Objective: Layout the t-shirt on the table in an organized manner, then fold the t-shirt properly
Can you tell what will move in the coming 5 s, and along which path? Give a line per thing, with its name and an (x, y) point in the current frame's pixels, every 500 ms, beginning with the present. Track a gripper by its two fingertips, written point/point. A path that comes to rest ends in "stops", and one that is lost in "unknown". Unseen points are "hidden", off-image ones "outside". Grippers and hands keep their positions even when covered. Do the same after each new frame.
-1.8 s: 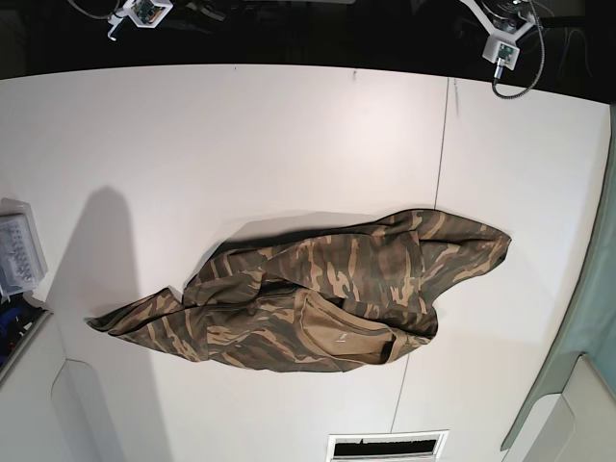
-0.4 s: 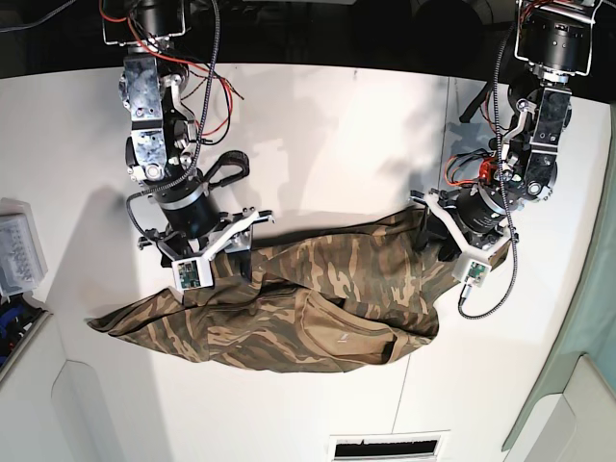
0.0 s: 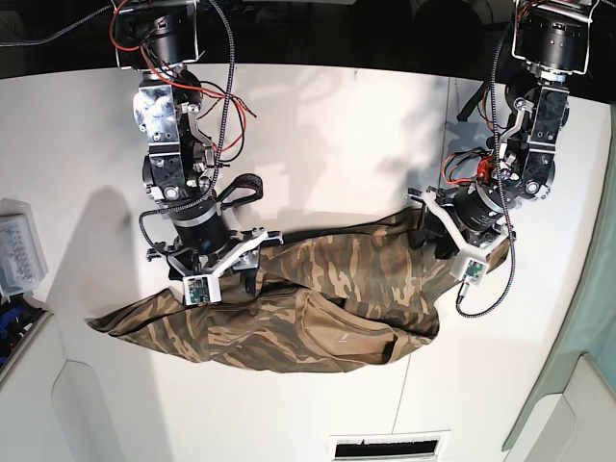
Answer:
camouflage t-shirt: (319, 295) (319, 295) (319, 295) (319, 295) (319, 295) (316, 298) (318, 302) (341, 300) (354, 284) (366, 281) (367, 279)
robot's left gripper: (430, 258)/(405, 248) (430, 255)/(406, 246) (419, 250)/(416, 249) (416, 254)/(406, 251) (395, 260)/(371, 251) (391, 257)/(390, 256) (472, 248)/(470, 247) (512, 214)/(511, 212) (526, 187)/(522, 184) (563, 195)/(559, 193) (565, 197)/(553, 190)
robot's right gripper: (254, 296)/(223, 300) (306, 291)/(277, 299) (295, 295)/(290, 296) (299, 358)/(299, 358) (308, 323)/(283, 332) (288, 318)/(287, 318) (283, 442)/(282, 443) outside (332, 310)/(301, 313) (245, 258)/(210, 252) (180, 225)/(156, 210)

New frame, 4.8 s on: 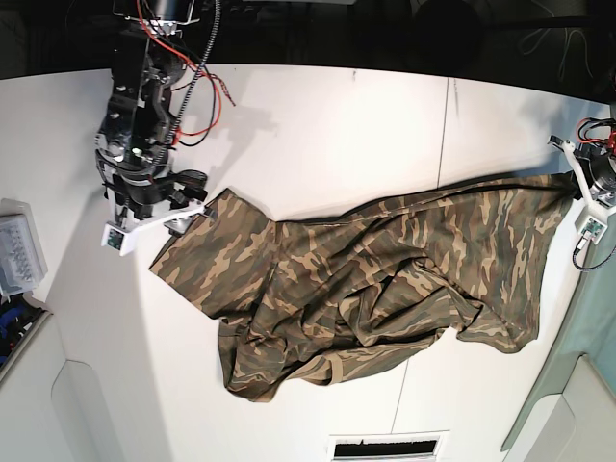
camouflage t-shirt: (366, 281) (368, 277) (371, 273) (372, 271) (364, 263) (345, 244) (314, 189) (314, 189) (317, 191) (323, 205) (307, 202)
robot's left gripper: (562, 195)/(558, 192) (551, 188)/(537, 181) (561, 166)/(543, 159) (562, 162)/(544, 161) (543, 167)/(542, 167) (546, 155)/(545, 154) (547, 149)/(531, 138) (560, 218)/(543, 216) (501, 220)/(486, 220) (505, 221)/(503, 221) (502, 147)/(501, 146)
robot's right gripper: (181, 237)/(151, 222) (210, 255)/(187, 240) (202, 264)/(196, 260) (206, 264)/(200, 260) (201, 266)/(200, 265) (112, 222)/(111, 221) (85, 198)/(65, 187) (81, 261)/(61, 249) (137, 258)/(117, 249) (132, 262)/(131, 261) (59, 210)/(58, 209)

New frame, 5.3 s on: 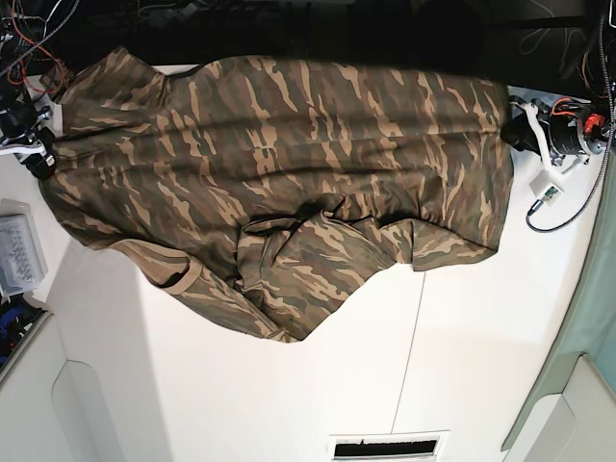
camouflage t-shirt: (281, 173) (291, 173) (293, 173) (293, 173) (292, 174) (292, 177) (292, 180) (290, 181) (288, 183) (289, 183) (295, 186)
robot's left gripper: (507, 142)/(500, 137) (533, 203)/(519, 196) (536, 210)/(519, 202) (525, 223)/(507, 218) (513, 250)/(495, 250) (503, 234)/(502, 233) (536, 220)/(523, 215) (534, 274)/(519, 269) (478, 266)/(457, 263) (465, 256)/(445, 254) (485, 304)/(483, 304)
robot's right gripper: (48, 185)/(45, 181) (99, 265)/(82, 262) (219, 257)/(187, 263) (210, 275)/(177, 280) (197, 279)/(175, 281) (149, 297)/(147, 297) (100, 277)/(75, 266) (96, 229)/(71, 219) (174, 220)/(148, 214) (178, 220)/(152, 215) (186, 202)/(161, 195)

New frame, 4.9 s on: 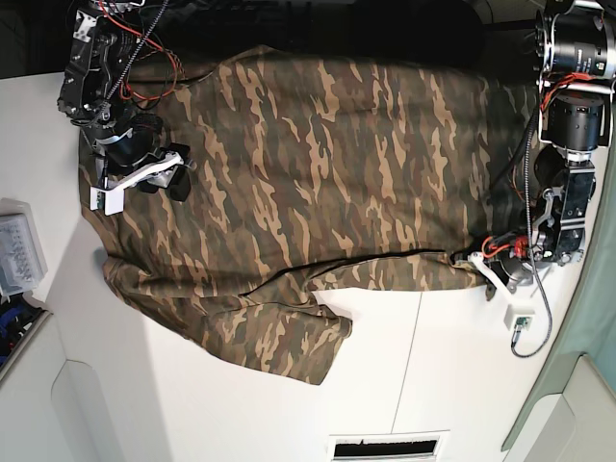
robot's left gripper: (481, 282)/(479, 282) (509, 356)/(490, 357) (544, 342)/(524, 343) (517, 261)/(516, 261) (476, 204)/(475, 204) (439, 209)/(430, 205) (505, 304)/(489, 298) (480, 285)/(463, 275) (479, 293)/(478, 293) (498, 283)/(480, 274) (502, 272)/(484, 263)
robot's right gripper: (186, 202)/(161, 195) (186, 201)/(161, 195) (191, 201)/(167, 195) (198, 209)/(196, 209) (169, 192)/(169, 192) (171, 200)/(171, 200) (231, 219)/(217, 219) (238, 213)/(217, 212) stops

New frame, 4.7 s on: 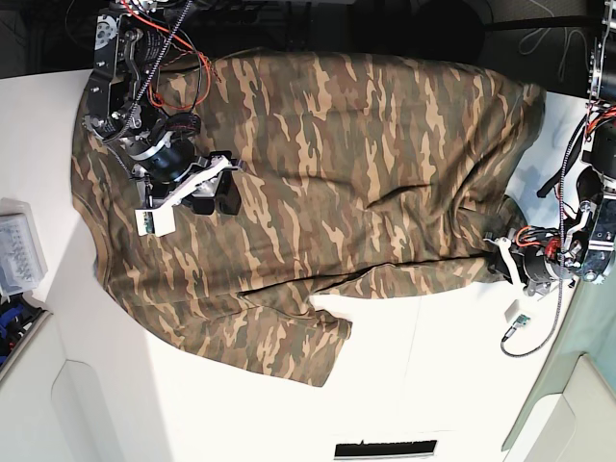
camouflage t-shirt: (284, 189) (285, 189) (286, 189) (286, 189) (294, 192) (315, 200) (321, 203) stops
robot's left gripper: (499, 278)/(482, 269) (509, 273)/(492, 263) (523, 291)/(505, 281) (516, 272)/(497, 261) (501, 279)/(499, 278) (543, 309)/(527, 304) (577, 316)/(561, 316) (545, 279)/(530, 278) (550, 238)/(535, 235) (525, 190)/(522, 189) (493, 187)/(490, 186)
robot's right gripper: (236, 214)/(215, 214) (236, 214)/(215, 214) (236, 214)/(215, 213) (236, 214)/(215, 213) (237, 212)/(215, 212) (237, 210)/(215, 210) (191, 210)/(170, 209) (187, 199)/(166, 197) (158, 201)/(139, 195) (170, 160)/(170, 160) (168, 172)/(168, 172)

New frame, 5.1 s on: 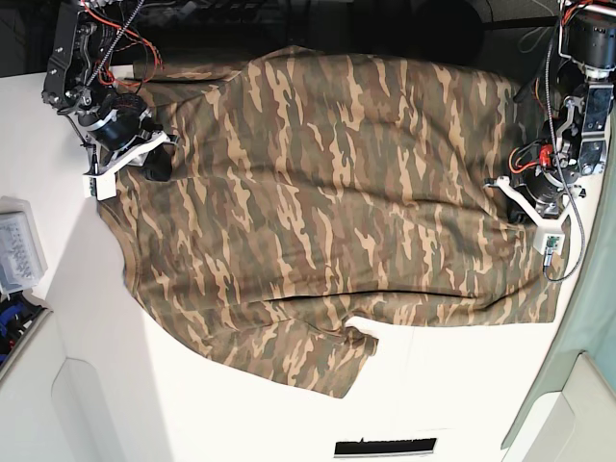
camouflage t-shirt: (318, 204) (315, 209) (313, 214) (311, 219) (307, 222) (297, 248) (308, 243) stops
robot's left gripper: (490, 197)/(487, 197) (488, 258)/(485, 258) (518, 250)/(514, 248) (535, 177)/(530, 175) (501, 166)/(496, 165) (494, 210)/(489, 209) (548, 217)/(533, 213) (573, 148)/(558, 146) (555, 138)/(540, 138) (534, 136)/(518, 134) (518, 143)/(516, 142)
robot's right gripper: (167, 181)/(167, 181) (140, 235)/(140, 235) (105, 225)/(104, 225) (117, 158)/(117, 158) (146, 164)/(146, 164) (138, 213)/(138, 213) (99, 204)/(99, 204) (122, 127)/(106, 124) (171, 125)/(149, 124) (204, 124)/(185, 124) (186, 126)/(186, 126)

